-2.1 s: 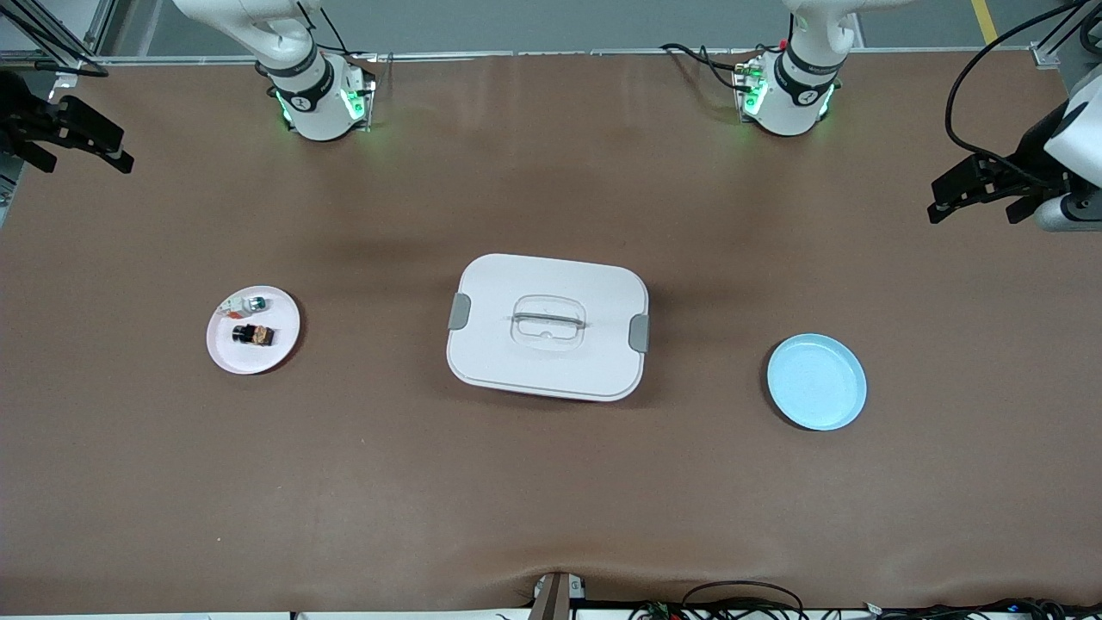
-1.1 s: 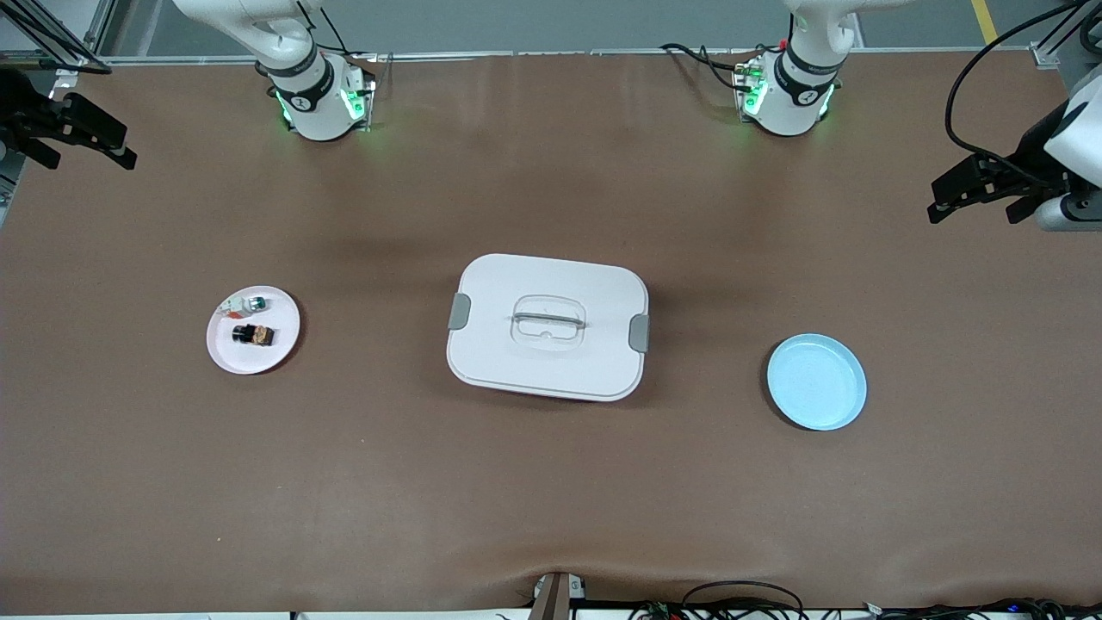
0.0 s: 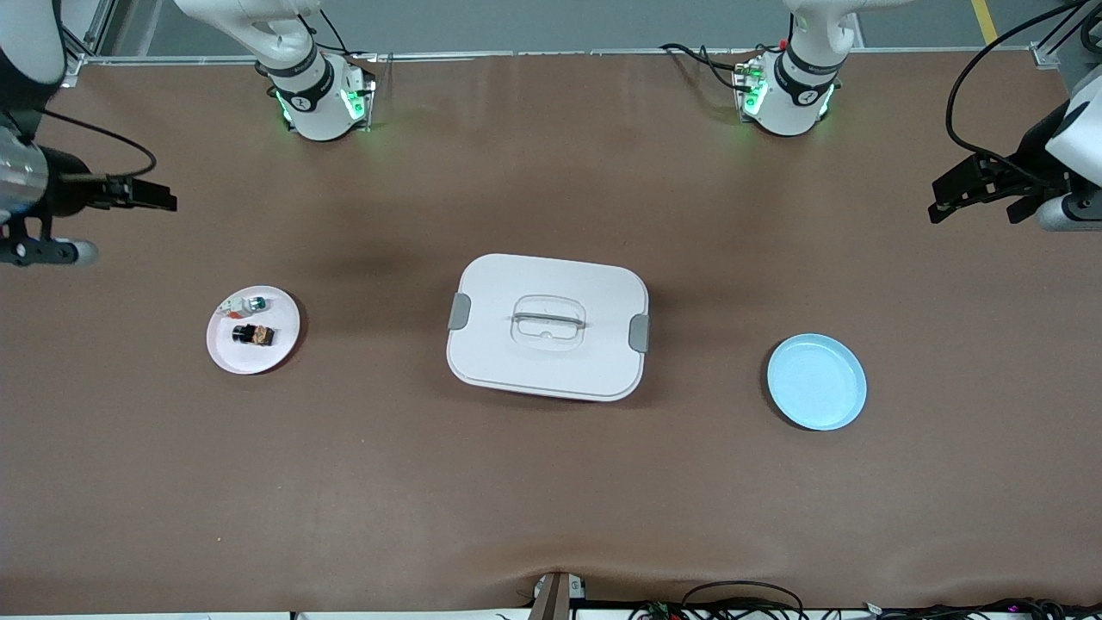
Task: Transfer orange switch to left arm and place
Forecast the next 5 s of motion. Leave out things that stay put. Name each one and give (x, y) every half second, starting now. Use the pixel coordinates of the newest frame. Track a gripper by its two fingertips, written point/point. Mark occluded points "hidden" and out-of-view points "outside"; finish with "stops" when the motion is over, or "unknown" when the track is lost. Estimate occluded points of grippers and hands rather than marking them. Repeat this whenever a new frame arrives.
orange and black switch: (253, 334) (253, 334) (253, 334) (253, 334) (253, 334) (253, 334) (253, 334) (253, 334) (253, 331) (260, 319) (296, 298)
robot's left gripper: (934, 217)/(1006, 217) (934, 217)/(1006, 217) (934, 217)/(1006, 217) (934, 217)/(1006, 217) (934, 217)/(1006, 217) (934, 217)/(1006, 217) (934, 217)/(1006, 217) (934, 217)/(1006, 217) (934, 217)/(1006, 217) (928, 215)/(999, 217) (875, 197)/(932, 213)
robot's right gripper: (111, 202)/(173, 204) (124, 240)/(180, 244) (163, 280)/(213, 284) (186, 301)/(233, 306) (203, 314)/(248, 318) (221, 328)/(264, 332) (227, 333)/(270, 337) (230, 334)/(268, 338) (233, 333)/(265, 336) (245, 314)/(274, 322) (281, 285)/(306, 301)

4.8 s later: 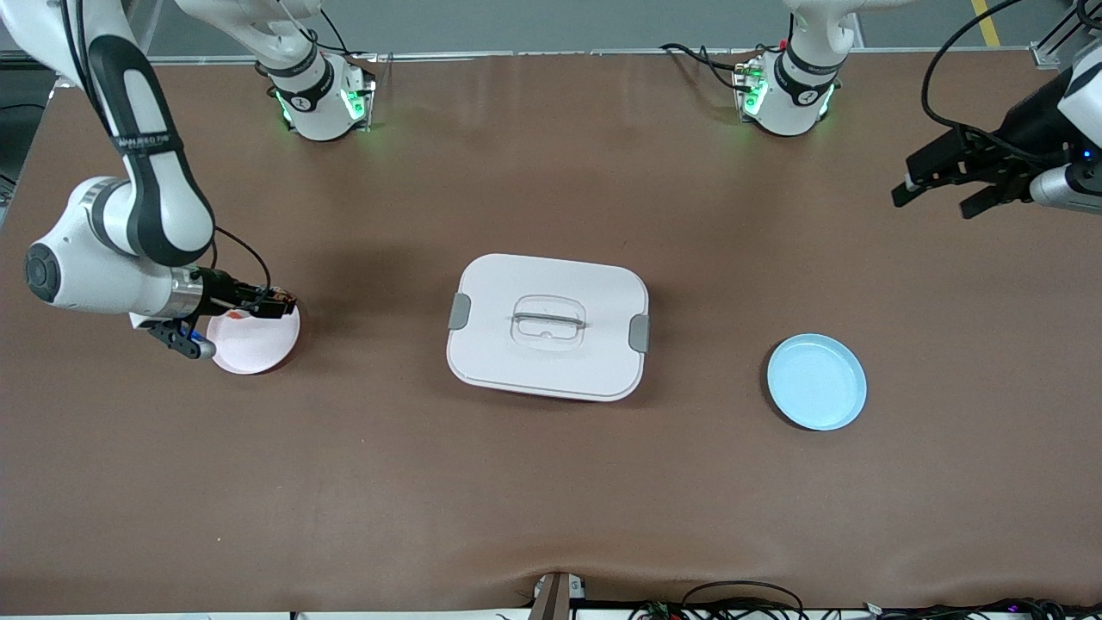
orange and black switch: (274, 303) (341, 288) (407, 272) (446, 279) (469, 290) (489, 298) (505, 303) (519, 302) stops
robot's left gripper: (898, 202)/(961, 212) (836, 210)/(877, 231) (743, 223)/(785, 250) (611, 247)/(655, 269) (533, 268)/(578, 284) (504, 278)/(550, 292) (498, 298)/(543, 308) (491, 297)/(536, 308) (496, 304)/(520, 310) stops
robot's right gripper: (264, 294)/(289, 307) (333, 273)/(357, 296) (406, 256)/(424, 287) (446, 255)/(460, 292) (476, 268)/(486, 308) (498, 279)/(506, 322) (508, 279)/(517, 322) (518, 272)/(527, 315) stops

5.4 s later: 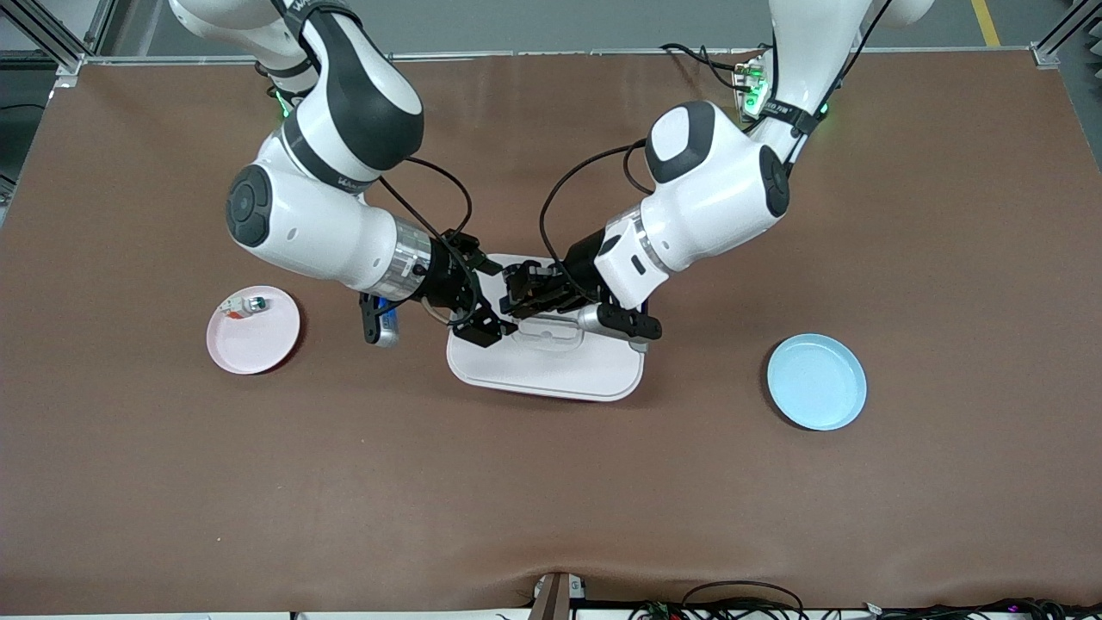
orange and black switch: (522, 293) (565, 255) (677, 188) (809, 184) (911, 204) (924, 261) (902, 316) (873, 334) (844, 351) (825, 367) (823, 371)
robot's left gripper: (502, 307)/(518, 311) (546, 270)/(565, 278) (656, 211)/(678, 218) (843, 203)/(865, 202) (923, 235)/(937, 220) (940, 293)/(943, 271) (916, 339)/(914, 318) (873, 348)/(871, 330) (841, 365)/(839, 349) (833, 379)/(831, 363) (833, 384)/(830, 368)
robot's right gripper: (499, 273)/(513, 327) (409, 272)/(441, 317) (308, 259)/(354, 291) (203, 263)/(260, 278) (153, 269)/(214, 272) (132, 277)/(195, 277) (101, 272)/(169, 275) (48, 254)/(118, 261) (39, 238)/(109, 245) (25, 238)/(93, 243) (3, 220)/(75, 218)

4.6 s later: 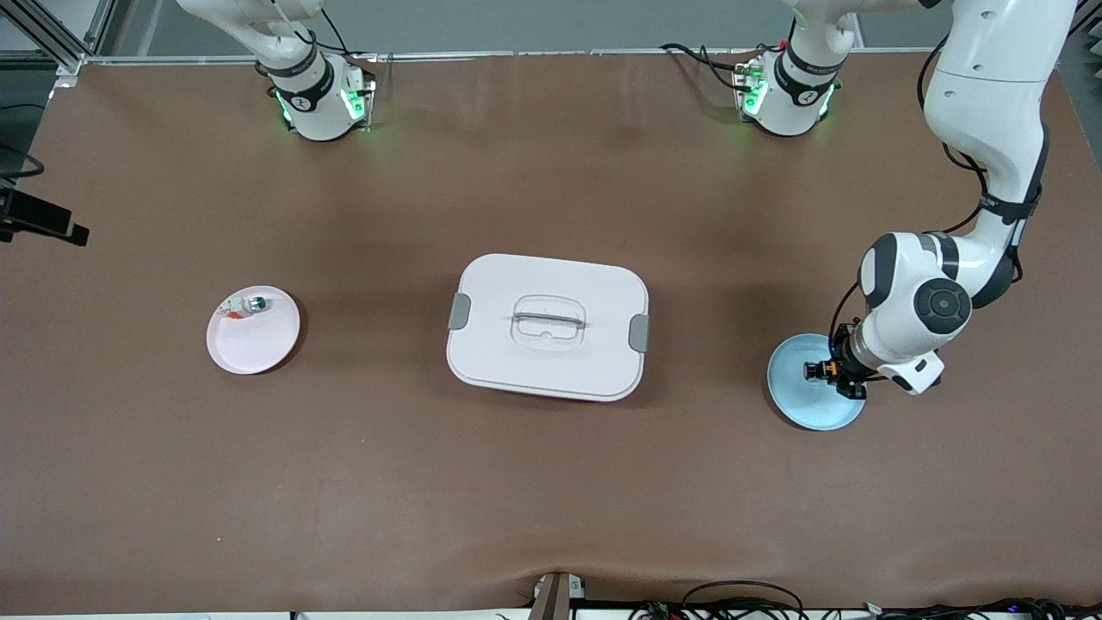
robot's left gripper: (833, 382)/(831, 366) (832, 384)/(829, 368) (830, 383)/(828, 367) (833, 403)/(828, 362) (861, 414)/(854, 365) (864, 422)/(858, 372) (840, 417)/(864, 378) (820, 413)/(861, 393) (823, 415)/(870, 407) (863, 406)/(917, 401) (898, 361)/(958, 358)
robot's right gripper: (16, 235)/(85, 238) (9, 216)/(80, 214) (16, 208)/(85, 205) (8, 213)/(81, 205) (18, 200)/(90, 192) (29, 198)/(100, 193) (37, 196)/(106, 195) stops

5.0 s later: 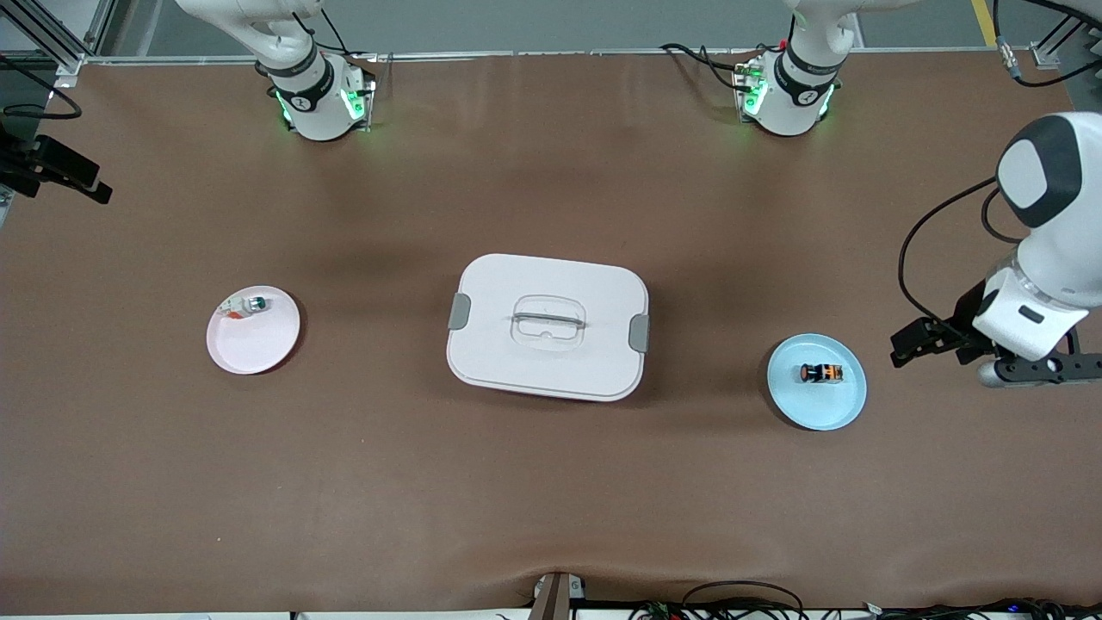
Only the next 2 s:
robot's left gripper: (897, 363)/(957, 360) (914, 311)/(977, 308) (929, 267)/(997, 264) stops

